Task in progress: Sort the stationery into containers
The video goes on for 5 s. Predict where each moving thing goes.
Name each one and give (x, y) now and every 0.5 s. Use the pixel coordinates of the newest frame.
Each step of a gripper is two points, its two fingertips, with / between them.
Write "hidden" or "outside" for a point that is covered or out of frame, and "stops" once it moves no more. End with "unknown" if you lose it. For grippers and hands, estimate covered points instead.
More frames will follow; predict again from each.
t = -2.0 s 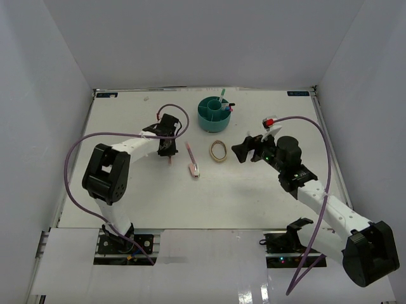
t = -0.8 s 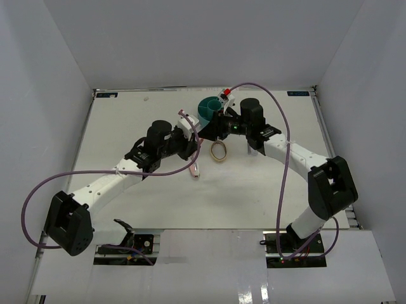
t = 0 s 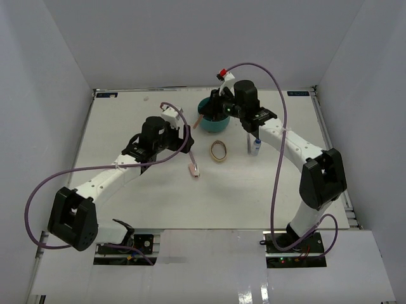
orange highlighter pen: (200, 120) (208, 90) (208, 93) (210, 98) (213, 101) (214, 101) (214, 101) (214, 101) (214, 101) (214, 101) hidden
pink highlighter pen: (191, 153) (191, 153) (191, 153) (191, 153) (191, 153) (191, 153) (188, 153) (185, 147) (189, 141) (191, 138) (194, 128)
robot's left gripper: (175, 134)/(193, 140) (154, 134)/(173, 134) (153, 134)/(173, 133) (155, 135)/(174, 134) (159, 137)/(178, 135) (179, 150)/(195, 149) (185, 156)/(190, 155) (185, 150)/(185, 150) (190, 135)/(190, 135) (192, 139)/(193, 139) (184, 133)/(196, 141)
robot's right gripper: (200, 110)/(201, 109) (207, 83)/(209, 82) (207, 87)/(209, 86) (202, 95)/(211, 93) (211, 96)/(228, 91) (236, 127)/(257, 123) (238, 130)/(258, 125) (225, 138)/(242, 130) (203, 128)/(214, 123) (191, 126)/(198, 122) (192, 125)/(193, 124)

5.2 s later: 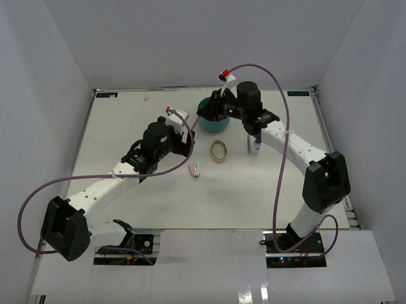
pink highlighter pen: (197, 120) (213, 85) (211, 90) hidden hidden (216, 99) stops
lavender highlighter pen: (249, 143) (249, 143) (249, 143) (248, 143) (247, 143) (246, 143) (249, 143) (248, 143) (248, 143) (241, 137) (231, 126)
clear bottle with blue cap: (256, 146) (256, 146) (256, 146) (258, 147) (264, 151) (270, 157) stops
robot's left gripper: (175, 132)/(194, 141) (155, 129)/(175, 131) (156, 131)/(175, 133) (157, 131)/(177, 133) (159, 132)/(178, 134) (160, 133)/(179, 135) (162, 134)/(181, 136) (162, 134)/(181, 137) (163, 135)/(182, 138) (172, 136)/(189, 140) (180, 133)/(196, 139)
robot's right gripper: (198, 112)/(199, 111) (213, 79)/(215, 78) (209, 89)/(211, 88) (211, 93)/(221, 90) (232, 112)/(244, 111) (237, 138)/(247, 137) (238, 137)/(247, 137) (245, 133)/(254, 134) (247, 135)/(249, 136) (246, 131)/(247, 131) (230, 111)/(231, 111)

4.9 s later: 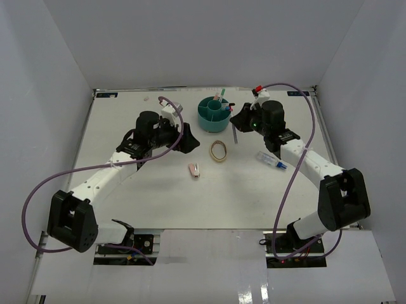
lavender highlighter pen: (234, 132) (223, 118) (218, 122) (218, 125) (219, 127) (219, 127) (218, 130) (216, 131) (215, 129) (213, 105) (210, 90)
robot's left gripper: (184, 136)/(199, 142) (186, 129)/(202, 135) (208, 131)/(221, 136) (217, 129)/(225, 132) (217, 127)/(225, 129) (221, 128)/(224, 129) (219, 132)/(221, 133) (218, 134)/(219, 135) (210, 130)/(220, 138) (173, 121)/(191, 126) (158, 128)/(177, 129)
robot's right gripper: (232, 118)/(233, 118) (221, 101)/(222, 101) (217, 106)/(218, 106) (218, 109)/(219, 109) (218, 113)/(219, 113) (219, 113)/(220, 113) (217, 120)/(221, 119) (216, 122)/(220, 122) (216, 121)/(218, 121) (216, 93)/(218, 92) (210, 78)/(212, 78)

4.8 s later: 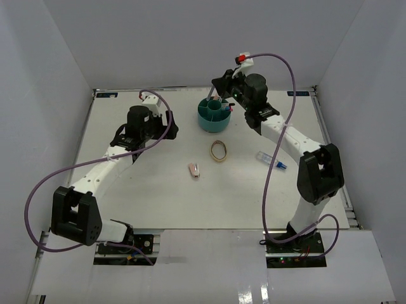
lavender highlighter pen: (212, 91) (208, 90) (210, 98) hidden (212, 100) stops
beige tape roll: (218, 151) (218, 151) (218, 151) (218, 151) (218, 151) (218, 151) (218, 152) (217, 152) (216, 150) (216, 151) (212, 141)
robot's left gripper: (159, 127)/(178, 128) (158, 128)/(177, 130) (160, 128)/(178, 130) (162, 129)/(180, 131) (164, 130)/(182, 132) (165, 134)/(183, 135) (168, 137)/(185, 138) (176, 142)/(192, 143) (195, 144)/(210, 143) (207, 144)/(216, 143) (211, 144)/(214, 144)
robot's right gripper: (214, 80)/(215, 79) (208, 81)/(210, 80) (205, 89)/(210, 88) (214, 85)/(225, 82) (233, 127)/(243, 127) (224, 149)/(232, 149) (223, 153)/(229, 153) (228, 156)/(228, 156) (223, 148)/(223, 148) (223, 148)/(223, 148) (220, 150)/(229, 146)

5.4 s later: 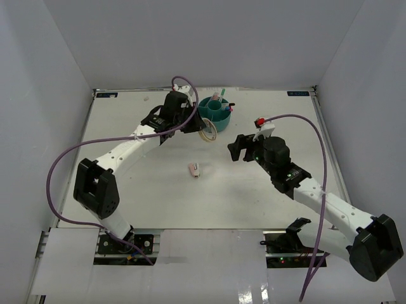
beige tape roll: (207, 130) (204, 106) (201, 107) (202, 110) (203, 111) stops
robot's left gripper: (201, 126)/(205, 125) (196, 102)/(200, 100) (193, 103)/(197, 102) (197, 107)/(200, 106) (197, 106)/(201, 105) (198, 107)/(206, 104) (183, 124)/(203, 119) (179, 162)/(198, 157) (185, 176)/(204, 172) (186, 173)/(203, 170) (192, 174)/(202, 173)
robot's right gripper: (228, 145)/(247, 141) (234, 150)/(253, 149) (235, 154)/(253, 153) (235, 155)/(253, 153) (234, 154)/(252, 152) (233, 155)/(251, 153) (232, 155)/(250, 153) (231, 159)/(249, 156) stops

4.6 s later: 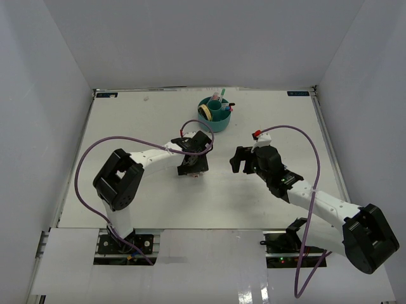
small pink stapler: (194, 170) (197, 170) (197, 170) hidden (211, 155) (212, 156) (213, 156) (217, 154) (226, 141) (226, 119) (225, 111)
robot's left gripper: (187, 173)/(202, 171) (195, 174)/(202, 174) (194, 173)/(202, 173) (200, 156)/(207, 160) (206, 153)/(212, 159) (209, 154)/(214, 160) (209, 154)/(214, 160) (205, 151)/(217, 165) (183, 139)/(202, 147) (150, 134)/(169, 132) (147, 137)/(167, 135)
robot's right gripper: (230, 160)/(248, 158) (230, 161)/(248, 158) (227, 160)/(245, 157) (216, 146)/(232, 140) (207, 154)/(220, 147) (207, 153)/(218, 148) (210, 152)/(216, 148) (214, 148)/(218, 146) (224, 137)/(229, 136) (228, 109)/(234, 110) (225, 108)/(231, 110)

